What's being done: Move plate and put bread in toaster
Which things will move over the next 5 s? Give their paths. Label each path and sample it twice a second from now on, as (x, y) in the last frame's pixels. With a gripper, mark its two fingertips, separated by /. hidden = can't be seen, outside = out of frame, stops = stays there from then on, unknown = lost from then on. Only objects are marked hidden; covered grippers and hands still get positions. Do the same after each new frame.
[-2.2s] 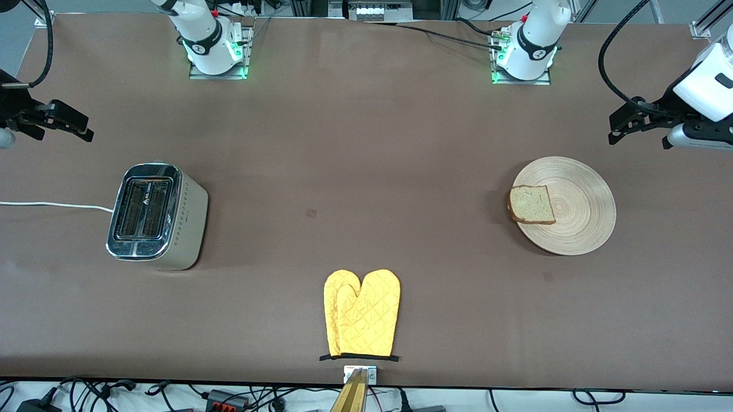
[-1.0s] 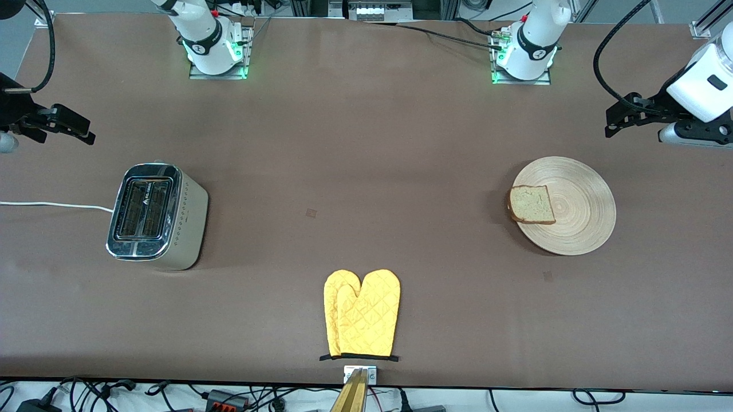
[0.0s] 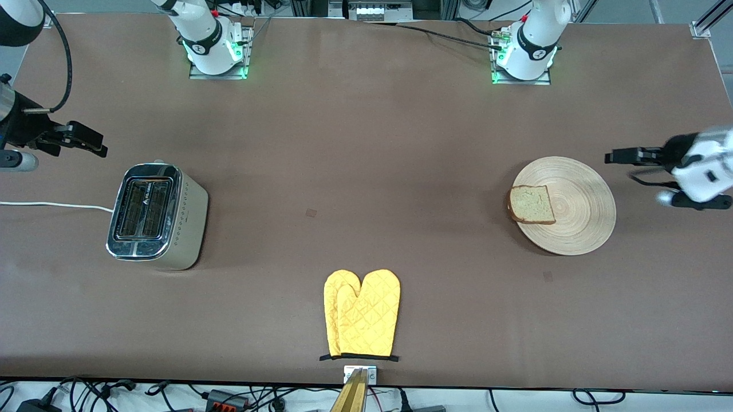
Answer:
round wooden plate: (564, 205) (564, 205) (564, 205) (564, 205) (564, 205) (564, 205) (564, 205) (552, 203) (534, 200) (517, 197) (468, 208)
slice of bread: (531, 204) (531, 204) (531, 204) (531, 204) (531, 204) (531, 204) (531, 204) (519, 199) (501, 193) (484, 187) (435, 201)
robot's left gripper: (606, 158)/(641, 161) (640, 182)/(654, 186) (630, 198)/(632, 207) (616, 211)/(612, 219) (613, 211)/(611, 217) (609, 211)/(606, 216) (601, 206)/(600, 210) (599, 206)/(599, 207) (588, 199)/(588, 200) (559, 208)/(559, 209) (510, 220)/(510, 221)
robot's right gripper: (60, 152)/(103, 153) (78, 161)/(120, 160) (78, 162)/(121, 162) (74, 164)/(117, 164) (66, 153)/(110, 153) (69, 152)/(113, 152) (70, 154)/(113, 154) (70, 154)/(113, 155) stops

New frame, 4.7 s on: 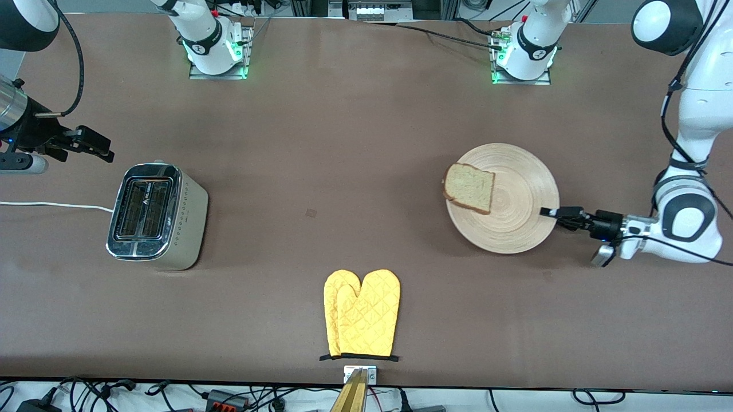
round wooden plate: (503, 198) (446, 215) (406, 219) (387, 215) (369, 209) (362, 207) stops
slice of bread: (470, 188) (413, 210) (372, 219) (353, 215) (335, 209) stops
robot's left gripper: (540, 212)/(540, 213) (487, 222)/(487, 223) (446, 220)/(447, 221) (414, 212)/(415, 212) (406, 208)/(407, 209) (400, 205)/(401, 206) (399, 204)/(403, 208) (414, 213)/(423, 221) (451, 215)/(459, 229) (495, 212)/(502, 233) (549, 198)/(557, 220)
robot's right gripper: (67, 158)/(110, 159) (68, 161)/(110, 161) (65, 164)/(108, 163) (58, 162)/(101, 162) (56, 162)/(99, 162) (69, 165)/(111, 164) (140, 180)/(179, 179) (184, 193)/(221, 187) (219, 203)/(254, 197) (261, 206)/(289, 202) (290, 209)/(313, 206)

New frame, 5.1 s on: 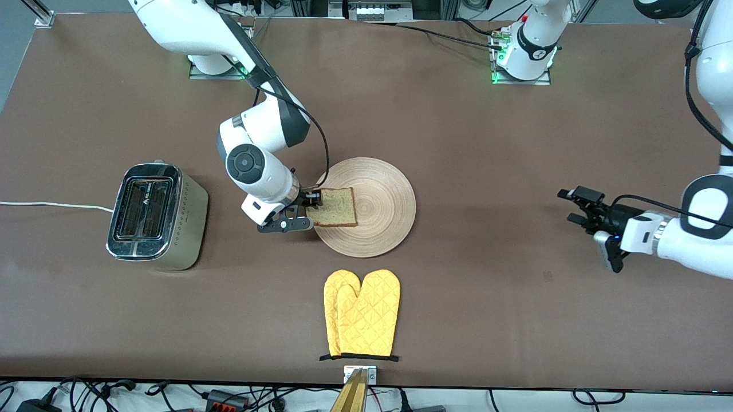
slice of bread: (331, 207) (331, 207) (331, 207) (331, 207) (331, 207) (332, 208) (333, 213) (300, 204) (259, 198) (206, 194) (153, 190)
robot's left gripper: (560, 193)/(569, 215) (587, 171)/(609, 193) (580, 158)/(621, 173) (595, 170)/(639, 181) (605, 181)/(650, 190) (606, 187)/(653, 196) (608, 166)/(655, 170) (602, 141)/(649, 141) (604, 143)/(651, 143) (596, 140)/(644, 141) (596, 140)/(644, 141)
robot's right gripper: (292, 209)/(314, 206) (293, 210)/(314, 208) (295, 210)/(312, 208) (296, 211)/(312, 209) (303, 210)/(305, 210) (305, 212)/(306, 212) (308, 213)/(309, 213) (294, 201)/(295, 201) (219, 192)/(220, 192) (140, 191)/(142, 191) (116, 180)/(118, 180)

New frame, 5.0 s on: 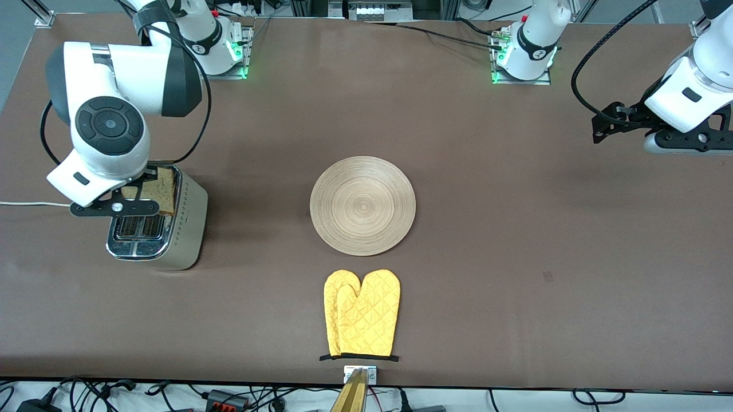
slice of bread: (153, 190) (145, 195) (139, 202) (146, 208) (149, 211) stops
robot's right gripper: (117, 180)/(119, 180) (99, 180)/(101, 180) (105, 190)/(106, 190) (112, 204)/(114, 204) (110, 208)/(125, 209) (99, 205)/(146, 210) (100, 199)/(149, 208) (94, 190)/(138, 202) (52, 184)/(97, 193) (24, 181)/(71, 185) (31, 171)/(77, 175)

